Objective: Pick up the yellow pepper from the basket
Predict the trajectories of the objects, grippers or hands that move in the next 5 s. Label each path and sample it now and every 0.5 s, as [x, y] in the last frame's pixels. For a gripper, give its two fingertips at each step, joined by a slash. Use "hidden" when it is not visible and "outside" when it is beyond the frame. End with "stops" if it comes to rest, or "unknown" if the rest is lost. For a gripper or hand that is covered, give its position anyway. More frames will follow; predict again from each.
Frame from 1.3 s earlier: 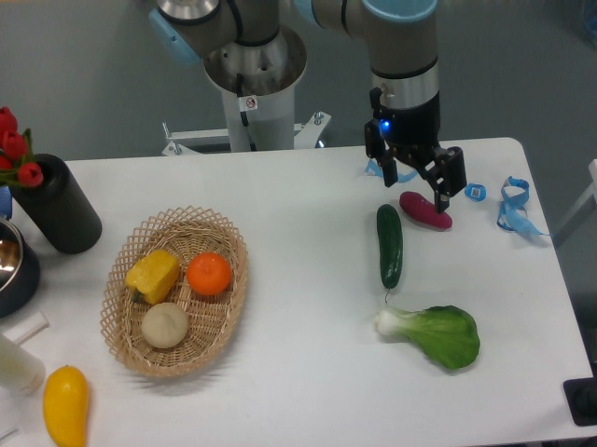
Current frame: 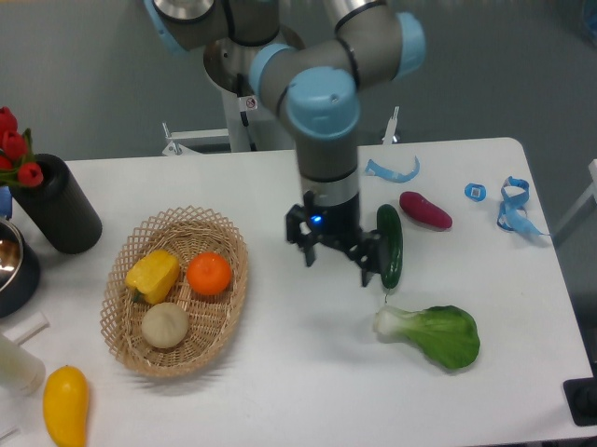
yellow bell pepper: [153, 276] [153, 276] [153, 276] [153, 276] [153, 276] [153, 276] [160, 281] [170, 288] [179, 295] [250, 290] [339, 281]
beige round bun: [165, 325] [165, 325] [165, 325] [165, 325] [165, 325] [165, 325] [169, 330] [173, 336] [177, 342] [179, 345] [180, 346]
gripper: [380, 281]/[328, 263] [300, 290]/[248, 276] [230, 287]/[183, 268] [202, 285]/[159, 263] [187, 288]/[146, 263] [184, 290]/[144, 265] [182, 290]/[142, 265] [171, 288]/[152, 276] [181, 296]/[164, 287] [296, 301]/[274, 295] [414, 276]/[392, 271]

